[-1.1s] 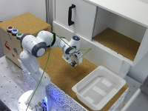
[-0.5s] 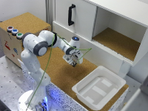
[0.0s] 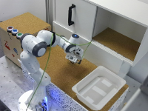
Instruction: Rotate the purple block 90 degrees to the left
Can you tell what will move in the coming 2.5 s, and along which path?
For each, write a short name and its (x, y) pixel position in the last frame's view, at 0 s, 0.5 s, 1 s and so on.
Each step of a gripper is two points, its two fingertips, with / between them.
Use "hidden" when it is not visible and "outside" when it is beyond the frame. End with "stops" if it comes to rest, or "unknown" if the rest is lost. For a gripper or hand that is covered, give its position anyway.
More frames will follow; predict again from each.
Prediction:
gripper: (75, 59)/(72, 58) (73, 57)/(70, 57) (72, 59)/(70, 60) (72, 59)/(70, 60) (73, 56)/(68, 59) (74, 55)/(67, 57)

